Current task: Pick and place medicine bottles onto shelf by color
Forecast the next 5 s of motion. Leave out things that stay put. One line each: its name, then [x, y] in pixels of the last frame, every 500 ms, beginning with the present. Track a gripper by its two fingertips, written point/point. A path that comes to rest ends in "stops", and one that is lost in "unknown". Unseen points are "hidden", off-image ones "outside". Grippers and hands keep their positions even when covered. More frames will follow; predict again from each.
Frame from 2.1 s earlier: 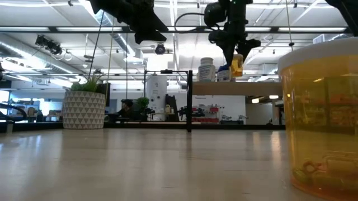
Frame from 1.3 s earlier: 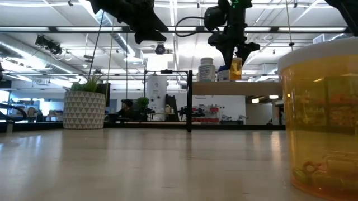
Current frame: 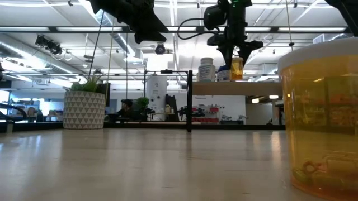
robot's left gripper: [166, 40]/[168, 32] [166, 40]/[168, 32] [167, 39]/[169, 30] [162, 41]/[166, 33] [160, 41]/[163, 33] [160, 41]/[163, 33] [160, 41]/[163, 33] stops
robot's right gripper: [230, 69]/[241, 70] [230, 69]/[241, 70] [229, 69]/[241, 69] [232, 75]/[244, 75] [227, 76]/[239, 76] [229, 77]/[244, 77] [229, 61]/[246, 63] [229, 61]/[244, 63] [227, 61]/[242, 64] [227, 68]/[241, 70] [232, 70]/[245, 71]

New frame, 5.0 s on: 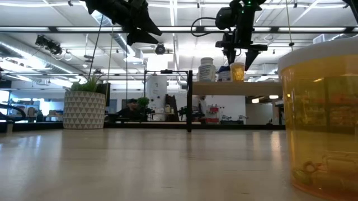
robot's left gripper: [158, 43]/[161, 35] [158, 43]/[161, 35] [154, 35]/[158, 25] [152, 15]/[155, 0] outside [157, 4]/outside [155, 9]/outside [152, 13]/outside [151, 13]/outside stops
robot's right gripper: [232, 70]/[245, 71] [234, 70]/[248, 70] [237, 51]/[252, 55] [230, 13]/[241, 26] [241, 9]/[253, 20] [256, 40]/[270, 43] [256, 64]/[271, 65] [258, 71]/[274, 72] [262, 77]/[281, 76] [261, 81]/[280, 81] [261, 75]/[278, 73]

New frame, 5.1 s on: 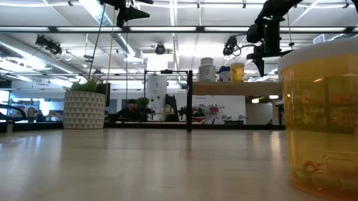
robot's left gripper: [150, 16]/[153, 4] [150, 17]/[153, 4] [150, 17]/[153, 4] [150, 17]/[153, 4] [150, 17]/[153, 5] [149, 18]/[153, 6] [148, 27]/[151, 15] [150, 26]/[154, 13] [143, 27]/[146, 11] [75, 1]/outside [5, 28]/outside
robot's right gripper: [262, 77]/[280, 76] [261, 81]/[279, 81] [253, 81]/[271, 83] [248, 78]/[266, 81] [245, 66]/[264, 70] [242, 65]/[260, 69] [247, 59]/[259, 64] [246, 33]/[254, 44] outside/[256, 17] outside outside

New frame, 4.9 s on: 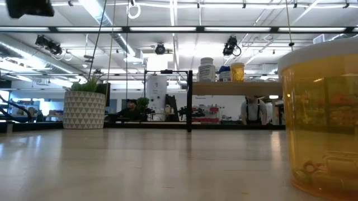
pink bottle with white cap: hidden hidden hidden hidden hidden hidden [89, 41] [139, 98] [136, 116] [120, 124] [124, 126]
robot's left gripper: [14, 16]/outside outside outside outside outside outside [95, 20]/outside outside outside [140, 1]/outside outside

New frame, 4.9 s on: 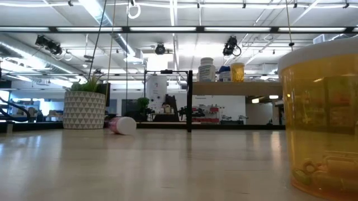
amber pill bottle: [327, 119] [327, 119] [327, 119] [327, 119] [327, 119] [327, 119] [325, 120] [313, 107] [286, 73] [258, 40] [257, 50]
robot's left gripper: outside outside outside outside outside outside outside outside outside outside [143, 9]/[144, 3]
robot's right gripper: outside outside/[288, 19] outside/[297, 53] [329, 29]/[306, 83] [330, 36]/[309, 87] [326, 53]/[311, 96] [334, 72]/[321, 103] [317, 76]/[315, 93] [252, 8]/[265, 20] [244, 27]/[257, 31] [247, 45]/[259, 47]

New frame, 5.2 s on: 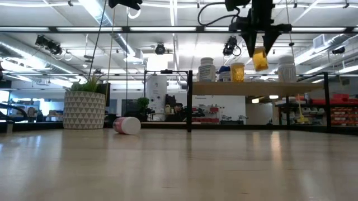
amber pill bottle: [260, 59] [264, 63] [267, 68] [264, 71] stops
robot's left gripper: [140, 10]/[142, 4] [138, 10]/[139, 5] [138, 10]/[139, 5] [138, 10]/[140, 5] [138, 10]/[140, 5] [138, 10]/[140, 5] [138, 10]/[140, 5] [138, 10]/[140, 5] [139, 10]/[140, 4] [135, 16]/[136, 11] [130, 21]/[133, 17]
robot's right gripper: [251, 57]/[263, 57] [257, 66]/[271, 68] [257, 63]/[270, 66] [257, 67]/[270, 69] [256, 72]/[269, 73] [254, 70]/[270, 71] [250, 53]/[267, 56] [254, 53]/[269, 57] [248, 50]/[259, 55] [243, 50]/[249, 52] [253, 68]/[255, 72]

